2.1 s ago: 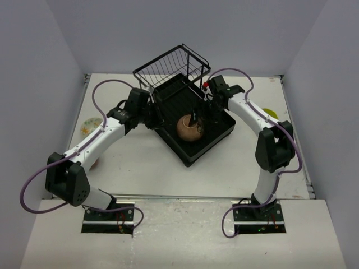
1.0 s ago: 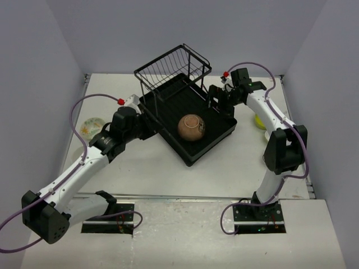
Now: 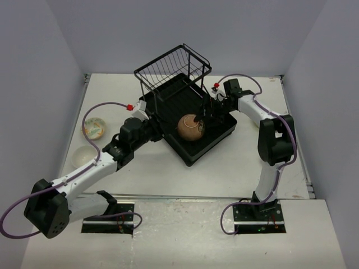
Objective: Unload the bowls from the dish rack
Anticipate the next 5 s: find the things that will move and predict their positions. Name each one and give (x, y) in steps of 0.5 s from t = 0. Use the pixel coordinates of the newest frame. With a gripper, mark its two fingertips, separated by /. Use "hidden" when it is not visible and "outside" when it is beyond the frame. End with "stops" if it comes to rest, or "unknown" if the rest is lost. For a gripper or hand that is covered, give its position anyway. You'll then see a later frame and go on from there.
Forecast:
brown bowl: (191, 128) (189, 128) (188, 127) (183, 128) (181, 127) (181, 127) (179, 126) (177, 126) (173, 123) (170, 119) (169, 119)
robot's right gripper: (195, 121)/(207, 127) (191, 121)/(203, 127) (189, 121)/(201, 126) (185, 123)/(196, 127) (183, 125)/(195, 128) (183, 125)/(194, 130) (182, 122)/(192, 126) (181, 122)/(189, 125) (179, 122)/(184, 126) (177, 122)/(183, 126) (174, 115)/(180, 120)

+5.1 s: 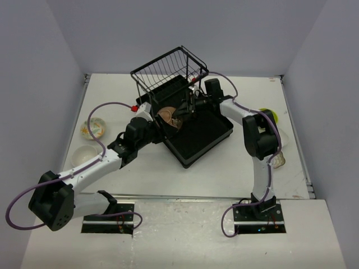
robot's left gripper: (169, 132)/(177, 129) (168, 133)/(176, 130) (168, 133)/(177, 131) (169, 127)/(177, 125) (168, 128)/(177, 126) (168, 129)/(176, 126) (167, 127)/(175, 125) (167, 125)/(175, 123) (167, 126)/(175, 123) (166, 125)/(174, 123) (162, 125)/(170, 123)
robot's right gripper: (172, 116)/(178, 121) (166, 115)/(171, 120) (168, 119)/(170, 122) (168, 120)/(170, 124) (173, 119)/(174, 123) (173, 116)/(173, 119) (170, 116)/(171, 119) (169, 113)/(172, 117) (181, 112)/(187, 117) (181, 116)/(188, 121) (176, 122)/(182, 126)

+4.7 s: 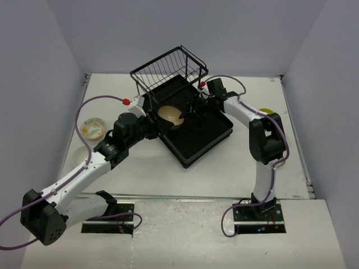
brown bowl: (171, 118) (170, 118) (171, 115) (185, 114) (235, 116) (248, 127) (249, 133) (251, 135) (255, 138) stops
robot's left gripper: (164, 126)/(173, 123) (161, 125)/(169, 123) (159, 126)/(167, 124) (154, 123)/(164, 122) (147, 131)/(159, 131) (141, 133)/(155, 132) (138, 133)/(152, 132) (138, 133)/(152, 132) (137, 133)/(152, 132) (138, 133)/(152, 132) (118, 131)/(136, 127)
robot's right gripper: (180, 118)/(186, 123) (174, 122)/(179, 126) (175, 123)/(176, 124) (193, 119)/(194, 120) (250, 124)/(252, 125) (260, 138)/(261, 139) (262, 141)/(263, 142) (262, 141)/(264, 142) (262, 145)/(268, 147) (257, 126)/(267, 131) (241, 116)/(261, 122)

